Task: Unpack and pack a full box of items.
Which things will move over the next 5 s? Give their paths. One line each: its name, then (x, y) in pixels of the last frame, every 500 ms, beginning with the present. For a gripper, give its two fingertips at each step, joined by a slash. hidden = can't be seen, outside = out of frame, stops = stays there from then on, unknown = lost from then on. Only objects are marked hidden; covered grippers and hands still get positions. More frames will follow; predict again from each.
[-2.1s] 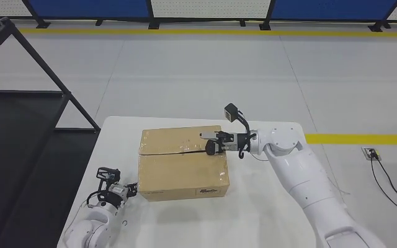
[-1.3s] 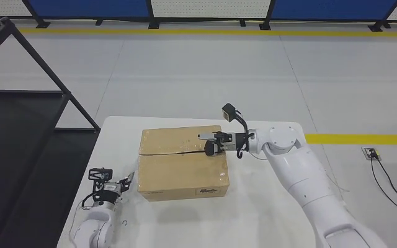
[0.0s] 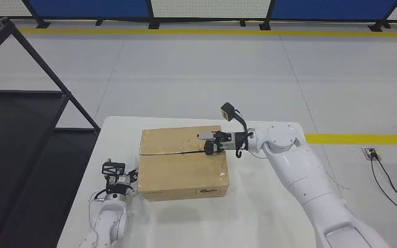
clear tape strip: (138, 162) (132, 157) (127, 152) (124, 155) (121, 159) (122, 163) (130, 166) (137, 165) stops
robot's left gripper: (106, 160)/(142, 163) (90, 158)/(127, 150) (78, 159)/(115, 146) (64, 164)/(99, 147) (67, 162)/(99, 145) (86, 172)/(111, 156) (92, 193)/(111, 183) (81, 181)/(121, 182) (90, 178)/(131, 185) (104, 168)/(142, 178) (84, 169)/(125, 173)

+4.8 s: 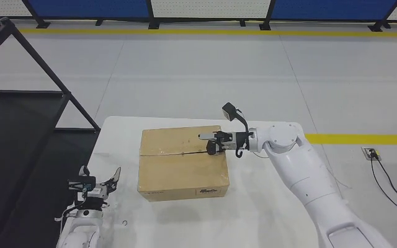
robot's left gripper: (81, 167)/(122, 169) (100, 171)/(138, 183) (104, 177)/(141, 191) (105, 172)/(141, 183) (104, 172)/(141, 183) (99, 165)/(136, 172) (96, 170)/(134, 178) (105, 167)/(142, 178) (108, 164)/(143, 174) (126, 165)/(130, 166) (117, 169)/(132, 173)

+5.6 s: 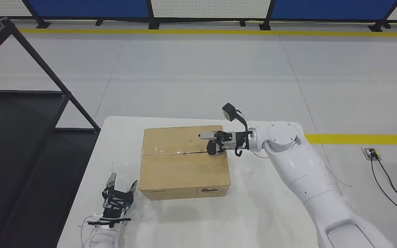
clear tape strip: (128, 163) (129, 164) (139, 163) (139, 163) (140, 160) (140, 160) (140, 160) (140, 160) (139, 157) (132, 150) (132, 146)
robot's left gripper: (109, 173)/(138, 182) (101, 171)/(131, 177) (102, 171)/(133, 178) (116, 171)/(144, 182) (111, 163)/(139, 168) (114, 164)/(142, 171) (117, 166)/(148, 175) (118, 160)/(148, 168) (104, 154)/(137, 156) (81, 148)/(122, 143) (76, 139)/(122, 133)
robot's right gripper: (200, 135)/(209, 148) (198, 137)/(207, 149) (189, 138)/(200, 149) (189, 137)/(200, 149) (189, 137)/(201, 149) (190, 137)/(201, 148) stops

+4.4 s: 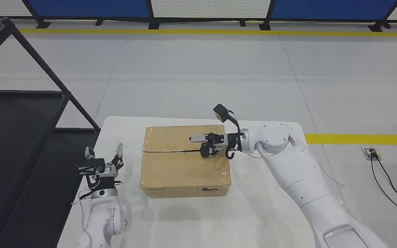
clear tape strip: (133, 151) (130, 146) (141, 146) (158, 148) (165, 149) stops
robot's left gripper: (85, 149)/(124, 145) (76, 141)/(121, 135) (88, 136)/(137, 134) (120, 133)/(165, 140) (114, 132)/(161, 136) (37, 154)/(92, 141) (32, 164)/(84, 150) (75, 146)/(116, 146) (47, 158)/(93, 150) (26, 171)/(73, 158) (10, 182)/(59, 165)
robot's right gripper: (190, 138)/(202, 150) (192, 138)/(204, 150) (193, 138)/(204, 150) (195, 139)/(205, 151) (194, 143)/(204, 153) (177, 135)/(187, 150) (173, 146)/(175, 148) (181, 150)/(181, 150) (172, 150)/(172, 150) (160, 150)/(160, 150) (145, 152)/(145, 152)

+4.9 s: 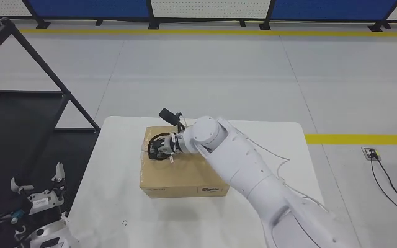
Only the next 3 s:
robot's left gripper: (14, 179)/(62, 164) (8, 186)/(59, 170) (15, 178)/(66, 166) (19, 171)/(71, 160) (32, 165)/(83, 157) (43, 163)/(96, 157) (45, 162)/(100, 156)
robot's right gripper: (147, 151)/(148, 152) (144, 151)/(144, 151) (158, 147)/(159, 147) (174, 144)/(174, 144) (183, 143)/(183, 143) (199, 129)/(200, 130) (224, 114)/(224, 114)

